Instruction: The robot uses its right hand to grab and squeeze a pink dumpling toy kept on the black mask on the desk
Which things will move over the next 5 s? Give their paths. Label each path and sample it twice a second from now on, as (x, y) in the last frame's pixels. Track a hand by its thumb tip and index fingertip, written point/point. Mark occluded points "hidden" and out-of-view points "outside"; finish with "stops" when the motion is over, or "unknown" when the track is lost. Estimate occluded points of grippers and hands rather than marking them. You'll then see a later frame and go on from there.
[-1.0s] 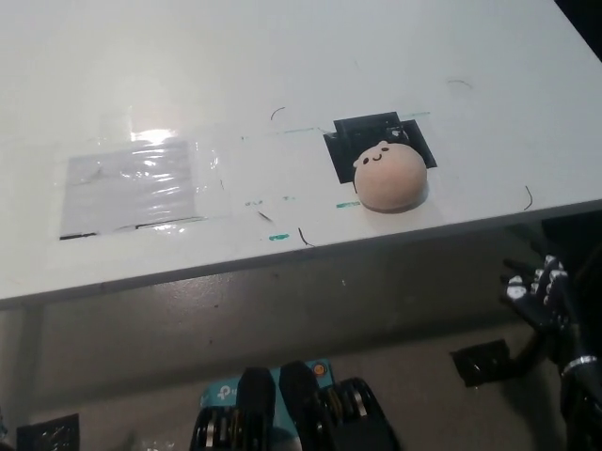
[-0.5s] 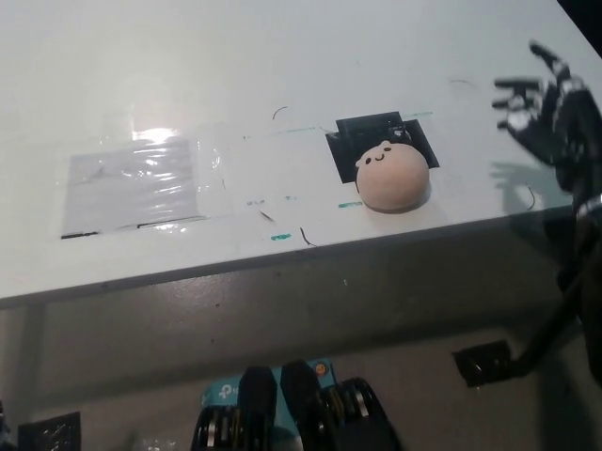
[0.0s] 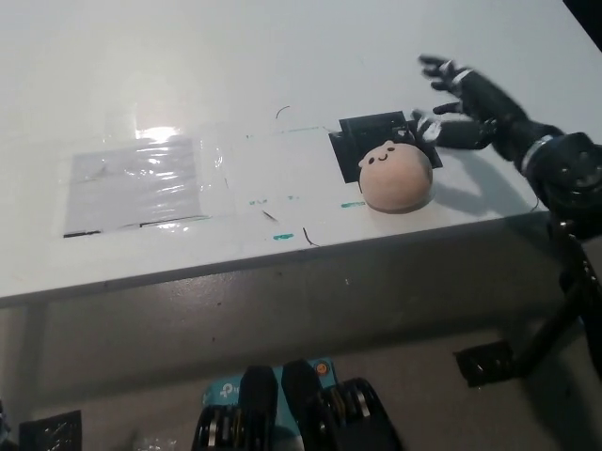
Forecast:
pink dumpling toy: (393, 177) (393, 177) (393, 178) (390, 180) (381, 180) (376, 199) (375, 210) (391, 199) (427, 110) (437, 52) (436, 67)
right robot hand: (414, 113)/(420, 58) (378, 159)/(377, 101) (358, 173)/(364, 117) (354, 183)/(369, 134) (344, 188)/(355, 142) (336, 190)/(322, 153) (339, 201)/(328, 193) (353, 190)/(346, 183) (382, 106)/(374, 85) (407, 48)/(380, 22) (412, 63)/(382, 39)

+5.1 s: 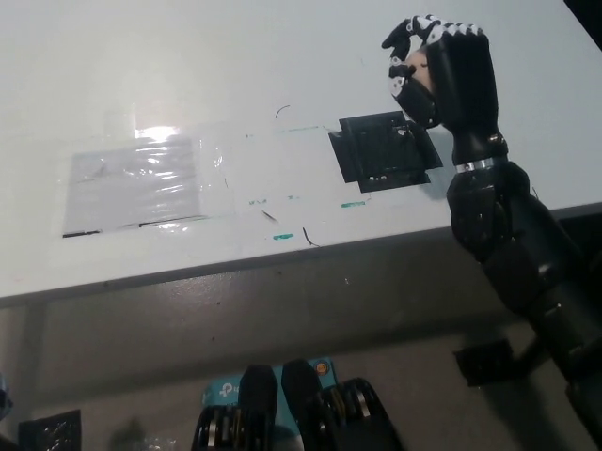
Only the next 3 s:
pink dumpling toy: (435, 72) (428, 139) (417, 182) stops
right robot hand: (412, 69)/(383, 46) (394, 128)/(386, 98) (375, 170)/(375, 113) (371, 170)/(370, 84) (400, 148)/(411, 51) (471, 188)/(482, 116) (519, 260)/(547, 222)

